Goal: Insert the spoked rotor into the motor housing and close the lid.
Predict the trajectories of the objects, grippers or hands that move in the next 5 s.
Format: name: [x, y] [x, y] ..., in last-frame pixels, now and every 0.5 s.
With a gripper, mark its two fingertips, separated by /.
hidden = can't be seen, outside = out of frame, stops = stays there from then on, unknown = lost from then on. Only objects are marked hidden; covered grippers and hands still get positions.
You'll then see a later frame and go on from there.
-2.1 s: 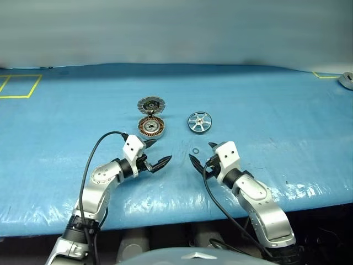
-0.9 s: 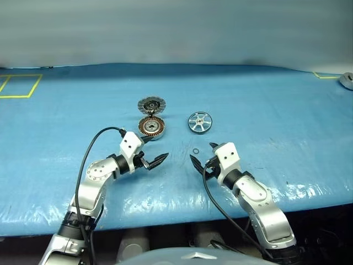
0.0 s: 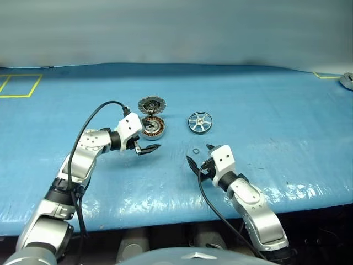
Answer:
motor housing with copper coils: [151, 128] [151, 128] [151, 128] [151, 128] [151, 128] [151, 128] [151, 128] [151, 128] [152, 129] [158, 141] [168, 162]
round silver housing lid: [151, 105] [151, 105] [151, 105] [151, 105] [152, 104] [152, 104] [152, 104] [153, 103] [154, 106] [161, 117] [172, 136]
left gripper: [152, 124]/[161, 145] [151, 122]/[155, 145] [151, 122]/[150, 146] [152, 122]/[146, 146] [151, 119]/[145, 144] [150, 116]/[145, 141] [151, 119]/[146, 143] [153, 120]/[148, 145] [155, 121]/[151, 141] [161, 133]/[156, 153] [170, 152]/[165, 175]
right gripper: [206, 145]/[186, 155] [206, 147]/[186, 158] [205, 150]/[185, 160] [201, 151]/[181, 163] [198, 152]/[179, 166] [195, 152]/[176, 168] [196, 153]/[178, 168] [197, 155]/[178, 169] [200, 155]/[181, 168] [204, 156]/[185, 169] [208, 158]/[189, 171]

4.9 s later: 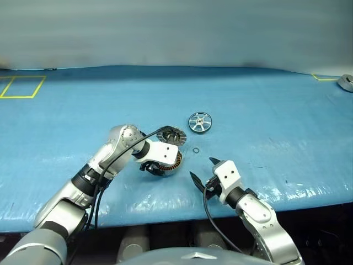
small dark ring washer: [196, 151] [196, 151] [196, 151] [196, 151] [196, 151] [196, 151] [196, 151] [196, 151] [195, 152] [189, 155] [176, 159]
left gripper: [170, 152]/[164, 174] [172, 151]/[168, 178] [174, 149]/[172, 182] [164, 155]/[160, 190] [163, 153]/[159, 187] [160, 153]/[156, 183] [150, 152]/[160, 173] [157, 162]/[169, 184] [160, 163]/[170, 186] [158, 165]/[167, 189] [151, 164]/[162, 186]
right gripper: [209, 157]/[190, 171] [206, 159]/[187, 173] [204, 160]/[185, 173] [203, 158]/[184, 173] [201, 158]/[183, 173] [200, 158]/[182, 173] [207, 151]/[188, 162] [205, 145]/[187, 154] [197, 149]/[188, 154] [192, 153]/[187, 157] [177, 157]/[174, 162]

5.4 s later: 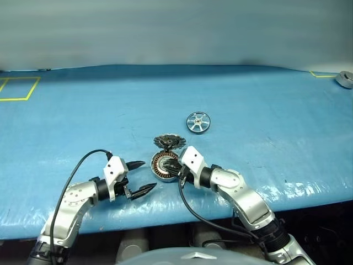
right gripper: [165, 161]/[163, 166] [166, 160]/[163, 165] [166, 160]/[163, 165] [169, 157]/[164, 166] [167, 157]/[163, 163] [164, 159]/[163, 162] [161, 162]/[160, 165] [159, 163]/[158, 165] [163, 160]/[162, 162] [162, 161]/[161, 163] [173, 152]/[172, 154]

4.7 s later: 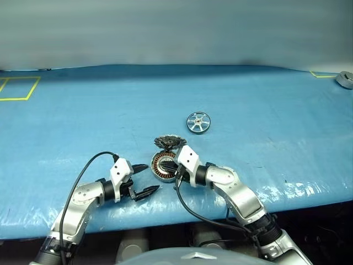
spoked metal rotor: [200, 122] [200, 122] [199, 122] [198, 123] [198, 123] [199, 123] [201, 123] [211, 126] [222, 141] [203, 160] [178, 165]
left gripper: [148, 166]/[160, 185] [153, 162]/[164, 182] [154, 159]/[166, 180] [144, 163]/[156, 183] [145, 165]/[157, 185] [147, 164]/[159, 184] [148, 161]/[160, 182] [150, 159]/[162, 181] [154, 157]/[164, 179] [155, 157]/[165, 179] [154, 160]/[164, 181]
right gripper: [161, 163]/[160, 165] [182, 142]/[181, 144] [200, 121]/[199, 124] [198, 119]/[196, 125] [198, 117]/[196, 129] [200, 116]/[198, 131] [202, 116]/[200, 132] [212, 121]/[209, 136] [225, 137]/[220, 150] [207, 155]/[203, 169] [182, 159]/[179, 175]

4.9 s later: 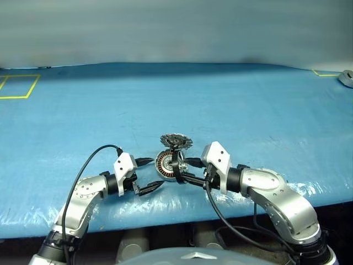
spoked metal rotor: [179, 167] [175, 160] [175, 162] [176, 157] [176, 160] [172, 162] stops
left gripper: [154, 160]/[164, 181] [154, 161]/[164, 182] [155, 160]/[166, 181] [156, 160]/[167, 182] [157, 159]/[168, 181] [157, 159]/[168, 181] [157, 159]/[168, 181] [157, 159]/[167, 181] [156, 159]/[166, 180] [154, 155]/[165, 176] [153, 151]/[163, 172]
right gripper: [183, 160]/[179, 176] [179, 153]/[176, 169] [179, 155]/[176, 172] [180, 151]/[177, 167] [180, 152]/[177, 169] [178, 151]/[175, 171] [170, 156]/[173, 159] [171, 157]/[170, 159] [175, 158]/[174, 159] [196, 151]/[195, 152] [189, 132]/[188, 133]

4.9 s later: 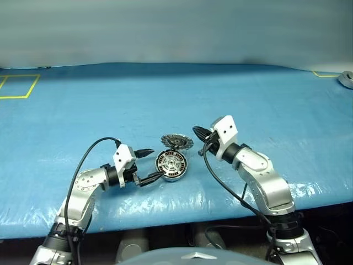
round silver housing lid: [178, 141] [173, 156] [171, 162] [171, 163] [171, 163] [171, 163] [170, 162] [172, 163] [174, 163] stops
left gripper: [154, 150]/[165, 172] [147, 153]/[157, 173] [149, 156]/[159, 177] [151, 156]/[161, 177] [153, 155]/[164, 175] [153, 154]/[164, 175] [154, 155]/[164, 171] [159, 157]/[163, 164] [162, 158]/[163, 160] stops
right gripper: [193, 127]/[192, 129] [172, 150]/[171, 152] [171, 159]/[170, 161] [174, 149]/[165, 166] [177, 150]/[165, 171] [174, 151]/[165, 169] [173, 151]/[163, 168] [174, 152]/[165, 168] [176, 152]/[167, 169] [179, 150]/[167, 171] [182, 151]/[169, 170]

